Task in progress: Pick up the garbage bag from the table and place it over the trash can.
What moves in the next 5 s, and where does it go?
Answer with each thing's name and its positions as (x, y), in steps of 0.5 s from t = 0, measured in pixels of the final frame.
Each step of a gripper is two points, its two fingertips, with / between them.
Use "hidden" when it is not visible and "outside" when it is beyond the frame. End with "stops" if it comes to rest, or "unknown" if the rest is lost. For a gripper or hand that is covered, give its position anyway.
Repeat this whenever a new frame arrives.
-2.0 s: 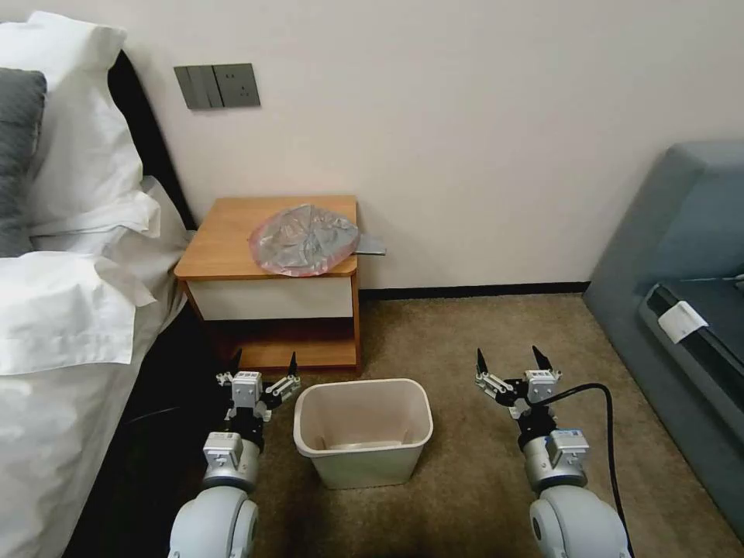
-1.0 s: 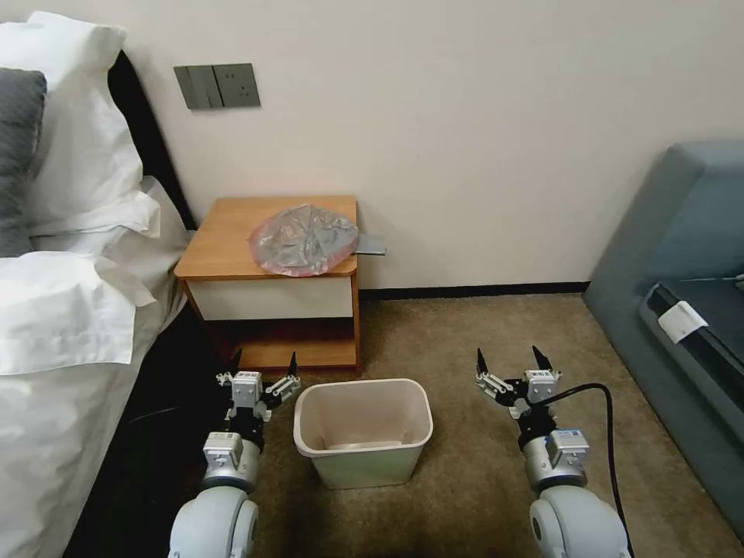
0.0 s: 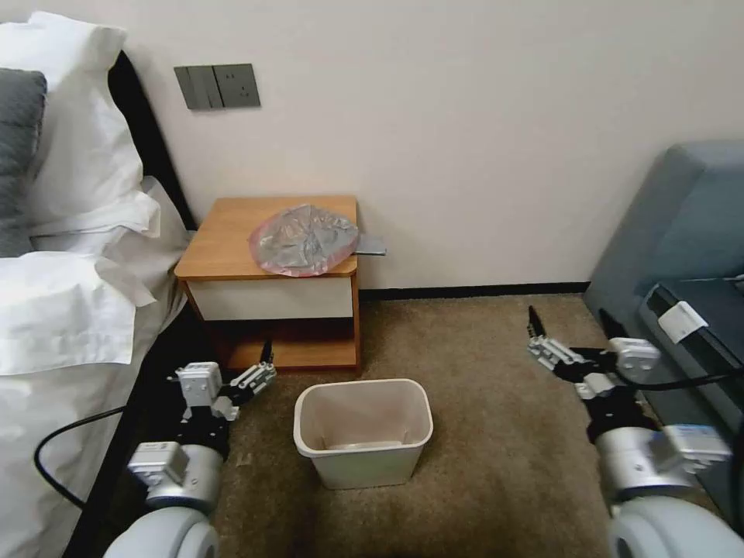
gray garbage bag with red trim: (307, 241) (307, 241) (307, 241) (307, 241) (307, 241) (307, 241) (307, 241) (307, 241) (309, 241) (295, 289) (299, 387)
robot's left gripper: (209, 339)/(270, 336) (194, 342)/(259, 335) (196, 346)/(259, 338) (196, 347)/(259, 338) (190, 345)/(253, 336) (180, 350)/(244, 340) (174, 354)/(239, 343) stops
robot's right gripper: (602, 314)/(533, 310) (611, 312)/(540, 308) (602, 306)/(536, 297) (535, 283)/(497, 260) (474, 262)/(461, 229) (412, 277)/(408, 242) (379, 262)/(369, 231) (373, 250)/(366, 233) (373, 241)/(372, 239) (366, 283)/(366, 283) (360, 371)/(360, 371)

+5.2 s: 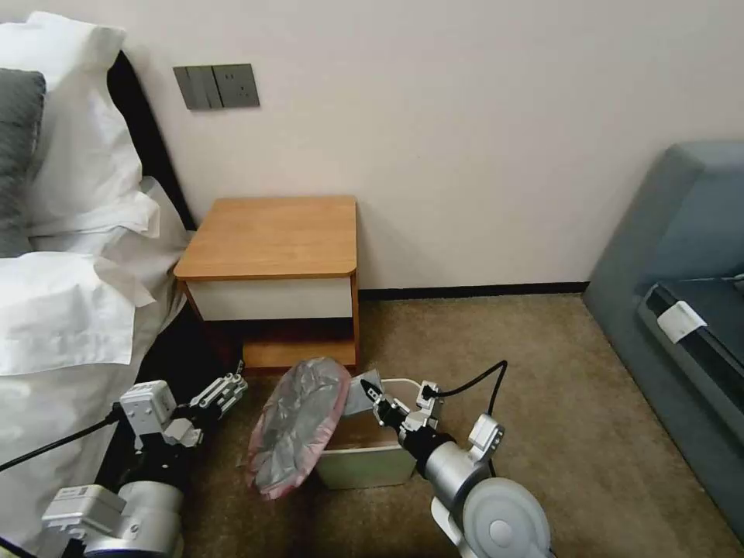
robot's left gripper: (176, 354)/(240, 342) (177, 353)/(242, 342) (184, 349)/(248, 338) (199, 342)/(263, 336) (237, 349)/(301, 354) (238, 356)/(301, 360) (248, 384)/(305, 384) (256, 404)/(307, 400) (254, 405)/(304, 401) (265, 409)/(302, 405) (268, 410)/(307, 406)
robot's right gripper: (365, 384)/(365, 384) (379, 385)/(373, 384) (410, 381)/(384, 375) (426, 372)/(388, 362) (436, 361)/(398, 351) (449, 347)/(410, 336) (455, 347)/(415, 336) (455, 349)/(415, 339) (455, 353)/(414, 342) stops

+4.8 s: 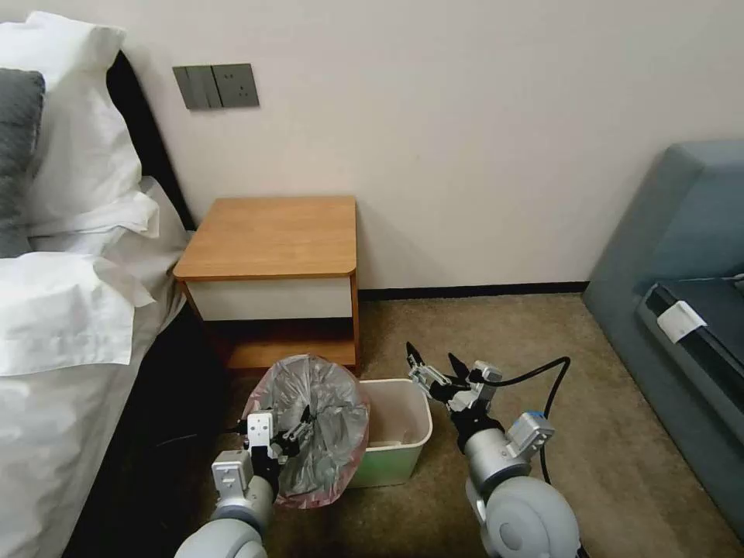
gray garbage bag with red trim: (306, 431) (307, 431) (309, 432) (315, 432) (322, 431) (324, 428) (323, 426) (321, 419) (314, 405) (309, 400) (304, 397)
cream plastic trash can: (363, 432) (363, 432) (363, 432) (363, 432) (363, 432) (362, 431) (360, 430) (358, 422) (357, 409) (358, 402) (356, 396)
robot's left gripper: (270, 410)/(309, 406) (261, 407)/(300, 402) (265, 407)/(304, 405) (276, 410)/(312, 408) (285, 408)/(313, 407) (288, 406)/(313, 404) (294, 409)/(305, 407) (296, 396)/(300, 395) (294, 374)/(298, 374) (285, 365)/(290, 365) (282, 363)/(286, 363)
robot's right gripper: (451, 357)/(410, 345) (449, 358)/(408, 347) (444, 358)/(403, 347) (448, 360)/(407, 349) (449, 361)/(408, 351) (450, 362)/(409, 351) (451, 361)/(410, 350) (452, 343)/(406, 338) (389, 364)/(342, 371) (378, 380)/(332, 384) (356, 371)/(325, 375)

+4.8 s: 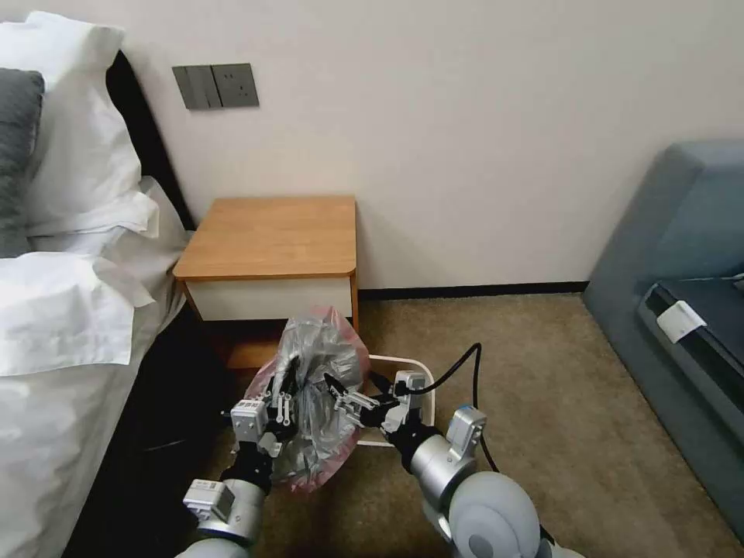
gray garbage bag with red trim: (308, 399) (299, 395) (293, 393) (300, 391) (318, 372) (331, 362) (341, 358) (343, 354) (332, 341) (327, 337) (326, 335)
cream plastic trash can: (359, 400) (352, 390) (345, 382) (341, 376) (339, 365) (344, 366) (348, 364) (346, 357) (337, 344) (329, 339) (327, 337)
robot's left gripper: (287, 364)/(291, 365) (276, 359)/(281, 359) (271, 354)/(276, 353) (266, 355)/(271, 354) (259, 346)/(264, 345) (265, 338)/(270, 338) (271, 334)/(275, 334) (267, 332)/(271, 331) (263, 330)/(267, 329) (253, 325)/(258, 324) (249, 317)/(254, 316)
robot's right gripper: (370, 374)/(329, 377) (337, 371)/(320, 373) (329, 369)/(328, 369) (353, 333)/(353, 333) (390, 300)/(390, 300) (415, 285)/(415, 285) (432, 293)/(431, 293) (445, 295)/(440, 296) (464, 292)/(437, 293) (444, 324)/(416, 297) (391, 360)/(359, 332)

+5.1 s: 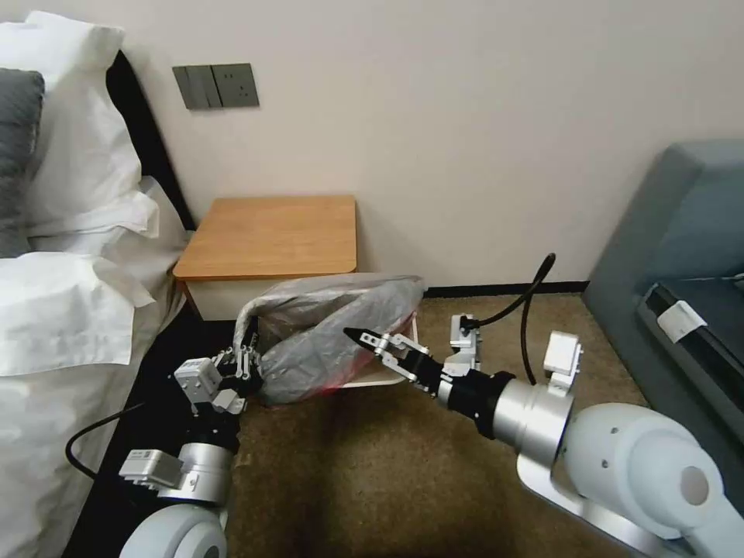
gray garbage bag with red trim: (327, 335) (324, 329) (320, 322) (320, 320) (318, 322) (315, 323) (313, 321) (313, 314) (313, 311) stops
cream plastic trash can: (327, 337) (325, 334) (321, 327) (322, 324) (319, 326) (315, 323) (311, 319) (310, 314) (311, 311) stops
robot's left gripper: (249, 317)/(254, 316) (244, 308)/(249, 307) (240, 303)/(245, 302) (241, 304)/(246, 303) (239, 304)/(244, 303) (237, 306)/(242, 305) (231, 300)/(235, 299) stops
robot's right gripper: (380, 359)/(347, 332) (384, 353)/(346, 331) (380, 336)/(341, 316) (363, 324)/(338, 316) (342, 320)/(339, 319) (339, 330)/(338, 330) (340, 350)/(339, 350) (369, 348)/(369, 348) (379, 347)/(375, 346) (408, 340)/(382, 334) (437, 340)/(397, 329)

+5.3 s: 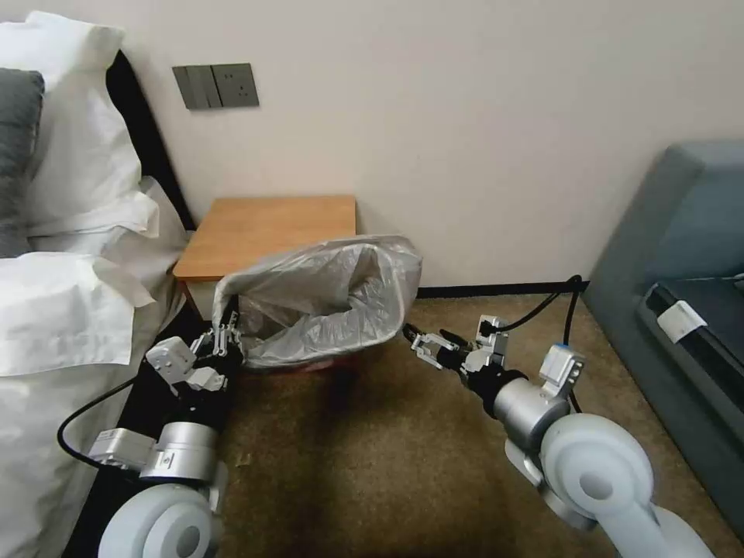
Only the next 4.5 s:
gray garbage bag with red trim: (317, 305) (319, 307) (328, 311) (335, 314) (338, 315) (341, 319) (343, 323) (336, 323) (330, 319) (328, 333)
cream plastic trash can: (316, 306) (318, 309) (326, 312) (332, 316) (335, 317) (338, 321) (340, 324) (335, 323) (328, 320) (326, 333)
robot's left gripper: (230, 297)/(234, 296) (232, 300)/(236, 298) (241, 303)/(244, 301) (252, 302)/(255, 301) (253, 304)/(256, 302) (254, 304)/(258, 302) (256, 305)/(260, 304) (253, 302)/(256, 301) (246, 299)/(249, 298) (250, 309)/(254, 308)
robot's right gripper: (443, 333)/(402, 323) (461, 327)/(423, 321) (498, 247)/(481, 223) (435, 269)/(426, 232) (412, 263)/(401, 242) (414, 251)/(412, 246) (420, 250)/(420, 250) (407, 259)/(407, 259) (438, 274)/(426, 270) (449, 222)/(410, 261)

